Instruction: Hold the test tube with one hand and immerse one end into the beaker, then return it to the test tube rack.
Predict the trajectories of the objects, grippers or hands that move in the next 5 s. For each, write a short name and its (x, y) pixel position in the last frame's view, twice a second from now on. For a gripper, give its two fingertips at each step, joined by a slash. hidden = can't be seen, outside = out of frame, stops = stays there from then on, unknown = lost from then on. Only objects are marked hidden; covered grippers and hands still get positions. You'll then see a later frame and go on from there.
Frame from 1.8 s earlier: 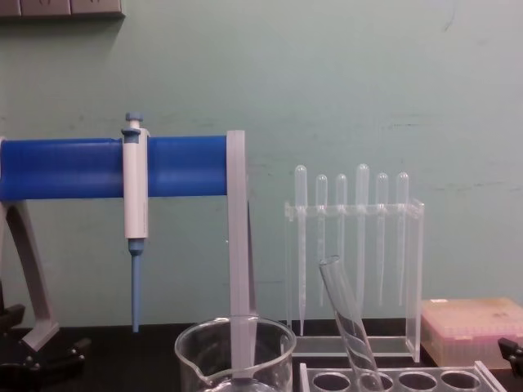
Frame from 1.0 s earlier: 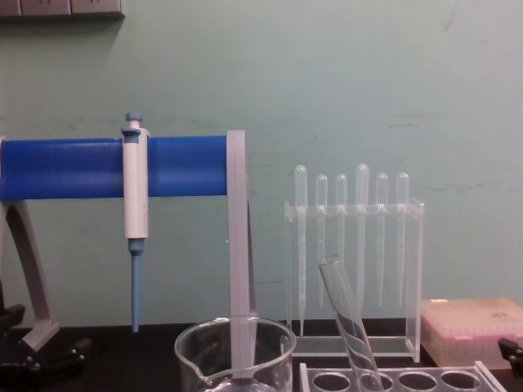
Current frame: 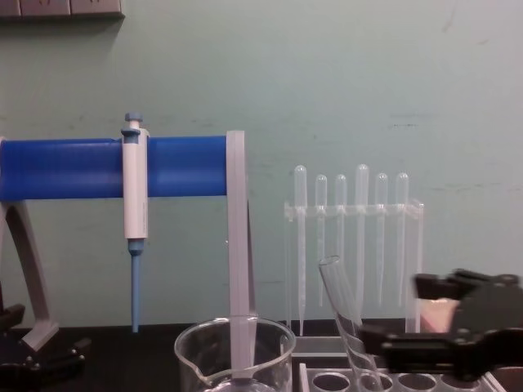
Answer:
glass test tube: (362, 357) (362, 357) (362, 357) (368, 334) (375, 303) (383, 269) (388, 242) stops
robot's right gripper: (382, 338)/(432, 285) (319, 357)/(365, 298) (317, 342)/(351, 302) (328, 316)/(340, 302) (352, 229)/(366, 220) (367, 183)/(381, 177) stops

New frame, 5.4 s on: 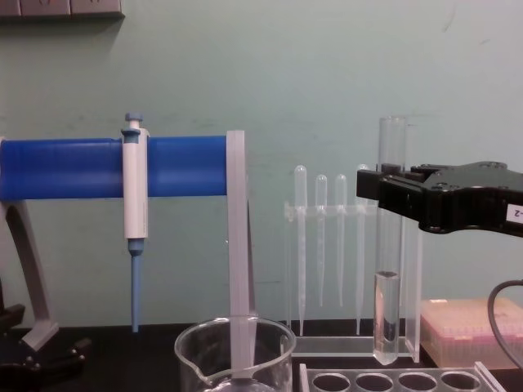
glass test tube: (389, 241) (389, 241) (388, 241) (374, 243) (318, 260) (262, 277) (240, 298) (241, 320) (241, 333) stops
robot's right gripper: (366, 185)/(380, 179) (366, 185)/(380, 179) (366, 185)/(380, 179) (355, 175)/(369, 169) (246, 116)/(262, 111) (216, 192)/(232, 185) (218, 267)/(233, 259) (219, 283)/(234, 275) stops

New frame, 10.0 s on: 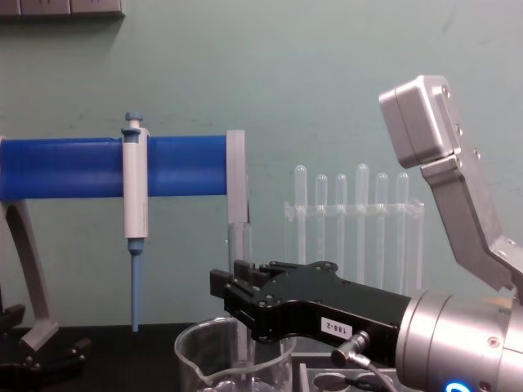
glass test tube: (241, 333) (241, 333) (241, 333) (241, 333) (241, 333) (241, 333) (241, 333) (241, 333) (241, 333) (241, 314) (269, 200)
robot's right gripper: (219, 282)/(234, 274) (219, 282)/(234, 274) (219, 282)/(234, 274) (219, 282)/(234, 274) (219, 282)/(234, 274) (219, 282)/(234, 274) (219, 282)/(234, 274) (219, 282)/(234, 274) (219, 282)/(234, 274) (217, 277)/(233, 269) (231, 133)/(248, 128)

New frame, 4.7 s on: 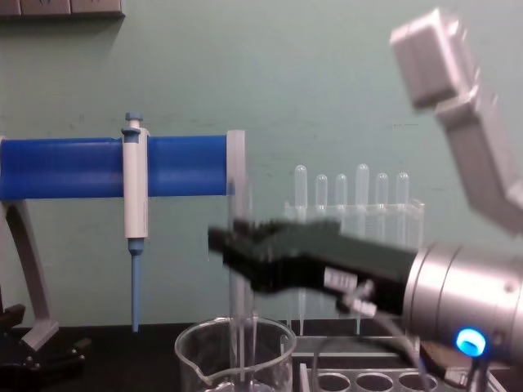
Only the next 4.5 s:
glass test tube: (241, 296) (288, 136) (355, 213) (405, 275) (388, 282) (374, 308) (364, 338) (362, 348) (361, 354) (361, 354)
robot's right gripper: (217, 244)/(233, 237) (266, 79)/(284, 75) (378, 191)/(394, 184) (381, 220)/(397, 213) (365, 224)/(381, 217) (348, 254)/(363, 247) (333, 294)/(347, 286) (319, 320)/(351, 300) (408, 362)/(476, 320) outside

